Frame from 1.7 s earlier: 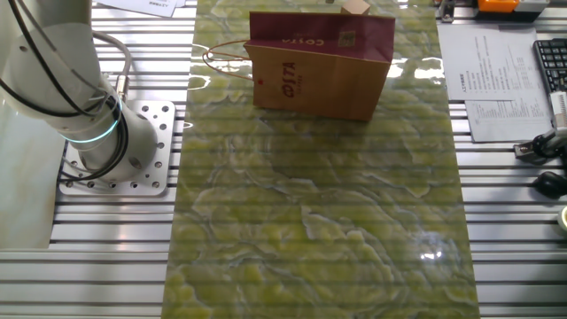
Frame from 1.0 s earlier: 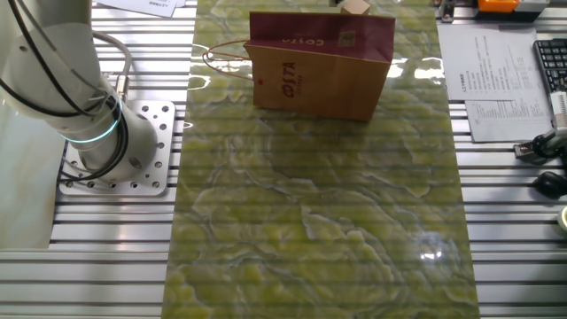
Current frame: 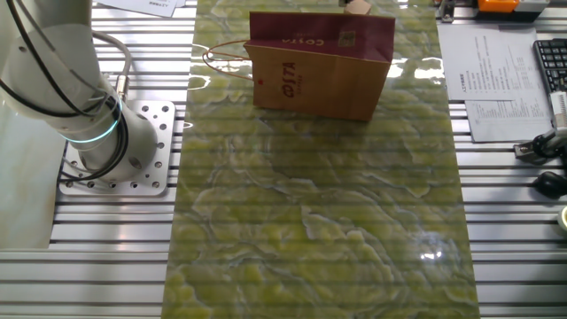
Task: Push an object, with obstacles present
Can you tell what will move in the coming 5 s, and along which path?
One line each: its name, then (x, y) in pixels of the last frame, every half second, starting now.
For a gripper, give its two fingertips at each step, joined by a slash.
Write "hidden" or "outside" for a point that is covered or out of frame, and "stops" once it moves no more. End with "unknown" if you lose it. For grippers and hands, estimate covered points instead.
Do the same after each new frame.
wooden cube: (357, 13) (360, 15) (363, 16) (366, 18) (369, 19) (369, 19) (369, 19) (369, 19) (369, 19) (369, 19) (374, 21)
gripper: (342, 10)/(342, 10) (346, 10)/(346, 10) (349, 12)/(349, 12) (352, 16)/(352, 16) (357, 19)/(357, 19) (361, 21)/(361, 21) (359, 17)/(359, 17) (345, 15)/(345, 15) (344, 12)/(344, 12) (353, 14)/(353, 14) (362, 15)/(362, 15)

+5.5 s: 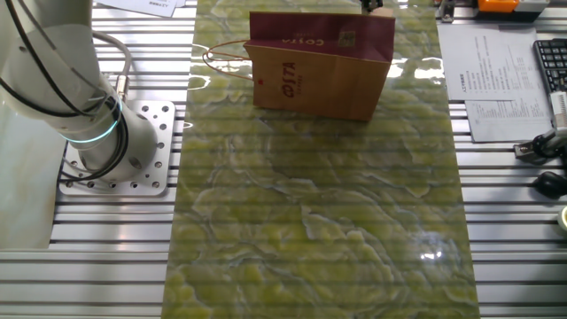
wooden cube: (379, 22) (382, 24) (382, 24) (382, 24) (382, 24) (382, 24) (382, 24) (382, 24) (386, 26) (393, 30) (399, 34)
gripper: (365, 18)/(365, 18) (367, 21)/(367, 21) (368, 24)/(368, 24) (367, 12)/(367, 12) (364, 5)/(364, 5) (363, 7)/(363, 7) (363, 7)/(363, 7) (363, 14)/(363, 14) (372, 18)/(372, 18) (382, 23)/(382, 23) (386, 32)/(386, 32)

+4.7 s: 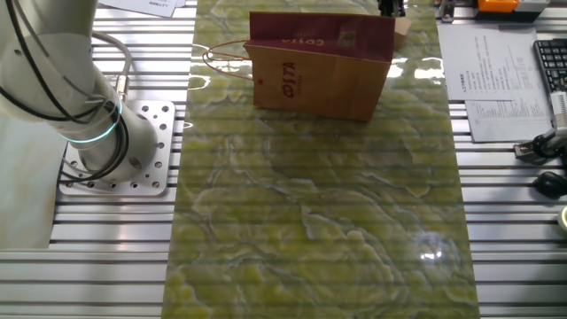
wooden cube: (396, 32) (400, 35) (400, 35) (400, 35) (401, 39) (403, 49) (406, 57) (407, 61) (408, 64) stops
gripper: (383, 24)/(383, 24) (385, 32)/(385, 32) (389, 17)/(389, 17) (390, 20)/(390, 20) (392, 29)/(392, 29) (395, 41)/(395, 41) (396, 48)/(396, 48) (396, 51)/(396, 51) (396, 53)/(396, 53) stops

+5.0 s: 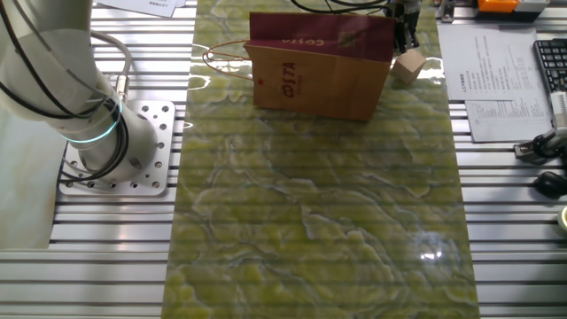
gripper: (396, 57)/(396, 57) (396, 57)/(396, 57) (398, 49)/(398, 49) (399, 37)/(399, 37) (399, 27)/(399, 27) (398, 25)/(398, 25) (398, 23)/(398, 23) (398, 27)/(398, 27) (398, 32)/(398, 32) stops

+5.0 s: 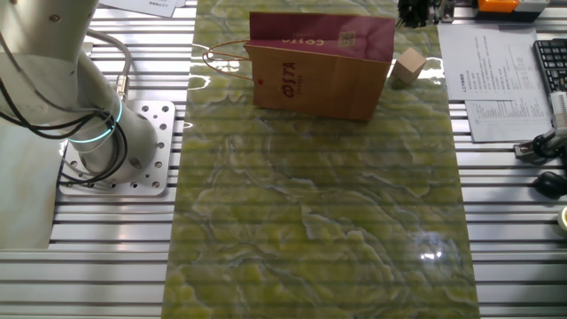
gripper: (398, 32)/(398, 32) (396, 32)/(396, 32) (399, 29)/(399, 29) (410, 32)/(410, 32) (410, 32)/(410, 32) (409, 32)/(409, 32) (409, 39)/(409, 39) (409, 40)/(409, 40) (408, 42)/(408, 42) (406, 46)/(406, 46) (404, 49)/(404, 49)

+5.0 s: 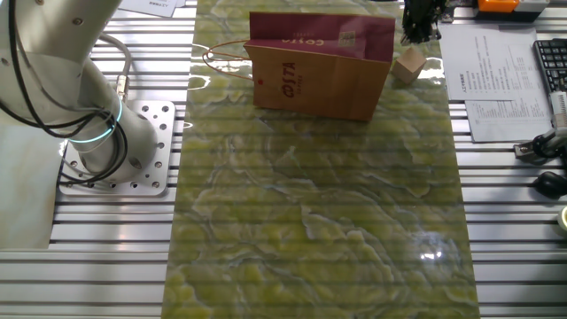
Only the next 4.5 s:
wooden cube: (408, 66) (410, 67) (413, 69) (414, 71) (415, 73) (416, 76) (417, 79) (418, 82) stops
gripper: (403, 48)/(403, 48) (405, 53)/(405, 53) (406, 57)/(406, 57) (406, 59)/(406, 59) (406, 61)/(406, 61) (406, 65)/(406, 65) (406, 69)/(406, 69) (405, 74)/(405, 74) (405, 76)/(405, 76) (411, 68)/(411, 68)

